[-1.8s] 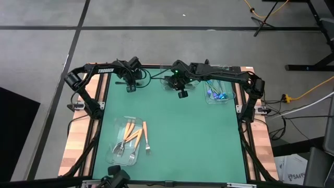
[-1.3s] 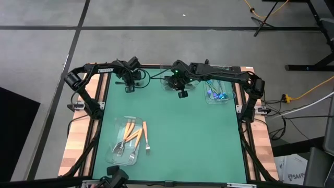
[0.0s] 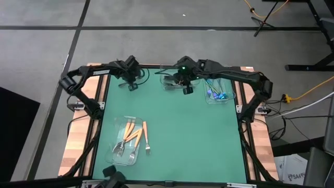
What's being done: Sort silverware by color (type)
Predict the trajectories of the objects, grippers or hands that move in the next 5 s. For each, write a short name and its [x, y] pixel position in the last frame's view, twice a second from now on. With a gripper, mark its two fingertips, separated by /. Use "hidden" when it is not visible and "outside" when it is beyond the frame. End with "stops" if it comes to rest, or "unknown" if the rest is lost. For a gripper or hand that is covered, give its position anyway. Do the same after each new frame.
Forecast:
black fork: [130, 82] [140, 74] [156, 67] [161, 71] [165, 83] [165, 93] [165, 95] [165, 96] [165, 96] [166, 96] [168, 90]
robot's left gripper: [134, 81]/[134, 81] [142, 73]/[142, 73] [157, 65]/[157, 65] [162, 69]/[162, 69] [166, 84]/[166, 84] [166, 95]/[166, 95] stops
robot's right gripper: [177, 81]/[176, 78] [181, 71]/[181, 67] [172, 66]/[173, 63] [169, 74]/[169, 70] [164, 84]/[164, 80] [167, 94]/[166, 91] [167, 97]/[165, 94] [166, 102]/[164, 99] stops

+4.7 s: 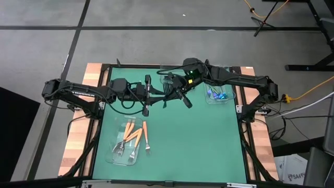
black fork: [166, 96] [170, 86] [175, 72] [178, 65] [179, 71] [179, 74] stops
robot's left gripper: [166, 94]/[166, 97] [166, 92]/[166, 96] [165, 97]/[165, 100] [162, 104]/[162, 107] [161, 108]/[161, 111] [160, 108]/[160, 111] [160, 109]/[160, 112] [160, 111]/[160, 114] [163, 122]/[163, 125] [151, 127]/[151, 130] [138, 127]/[139, 130]
robot's right gripper: [164, 101]/[164, 101] [168, 95]/[168, 95] [175, 71]/[175, 71] [179, 68]/[179, 68] [180, 72]/[180, 72] [181, 75]/[181, 75] [181, 76]/[181, 74] [181, 76]/[181, 74] [179, 75]/[179, 73] [169, 95]/[169, 92] [160, 116]/[159, 114]

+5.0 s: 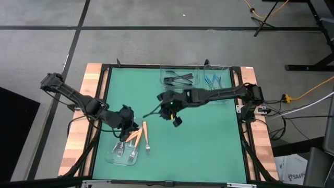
wooden-handled fork: [146, 138] [146, 138] [146, 138] [146, 138] [146, 138] [146, 138] [146, 138] [146, 138] [148, 138] [149, 138] [152, 143]
robot's left gripper: [139, 127]/[139, 130] [134, 125]/[134, 128] [134, 124]/[135, 126] [135, 122]/[136, 124] [135, 122]/[136, 124] [139, 120]/[140, 123] [142, 115]/[143, 118] stops
robot's right gripper: [161, 115]/[160, 113] [154, 132]/[151, 127] [152, 137]/[148, 132] [149, 139]/[145, 134] [148, 139]/[145, 134] [148, 138]/[144, 133] [148, 134]/[145, 129] [146, 124]/[143, 119] [146, 123]/[144, 118] [147, 125]/[144, 121] [150, 136]/[146, 131]

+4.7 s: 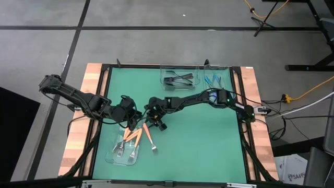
wooden-handled fork: [150, 138] [153, 147] [154, 151] [154, 151] [154, 151] [154, 151] [154, 151] hidden hidden hidden hidden
robot's left gripper: [142, 114]/[143, 116] [142, 114]/[143, 116] [143, 114]/[144, 116] [148, 117]/[148, 119] [157, 125]/[156, 129] [172, 136]/[170, 139] [175, 148]/[174, 151] [166, 155]/[164, 157] [157, 151]/[155, 153] [154, 148]/[152, 150] [155, 148]/[152, 149]
robot's right gripper: [148, 128]/[145, 123] [151, 140]/[147, 136] [157, 133]/[154, 129] [170, 129]/[167, 124] [188, 130]/[185, 124] [201, 134]/[199, 127] [209, 140]/[208, 132] [209, 142]/[208, 135] stops

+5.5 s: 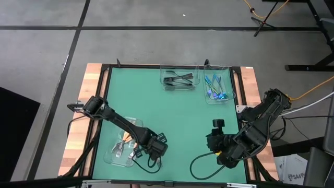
wooden-handled fork: [152, 151] hidden hidden hidden hidden hidden hidden [152, 152] hidden hidden [133, 138]
robot's left gripper: [154, 148]/[152, 149] [159, 149]/[157, 150] [162, 152]/[159, 154] [156, 153]/[154, 154] [162, 156]/[160, 157] [160, 157]/[158, 158] [158, 153]/[155, 154] [157, 151]/[154, 152] [157, 152]/[156, 152] [159, 152]/[159, 152] [139, 145]/[138, 145]

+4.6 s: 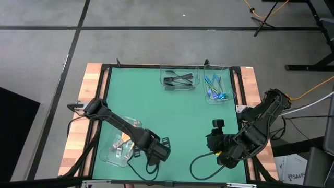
wooden-handled fork: hidden [133, 138] [125, 135] [118, 133] [120, 135] [122, 144] stops
robot's left gripper: [156, 151]/[155, 151] [138, 146]/[137, 147] [133, 144]/[132, 144] [118, 136]/[117, 136] [120, 137]/[119, 137] [122, 136]/[119, 137] [121, 135]/[118, 137] [133, 141]/[131, 144] [161, 141]/[161, 142] [166, 124]/[166, 124] [142, 102]/[142, 102]
robot's right gripper: [207, 144]/[206, 136] [207, 143]/[206, 136] [207, 143]/[206, 136] [206, 143]/[206, 135] [206, 143]/[206, 135] [207, 143]/[206, 136] [207, 143]/[206, 135] [207, 143]/[206, 135] [207, 143]/[206, 136] [210, 136]/[210, 135] [221, 120]/[221, 119]

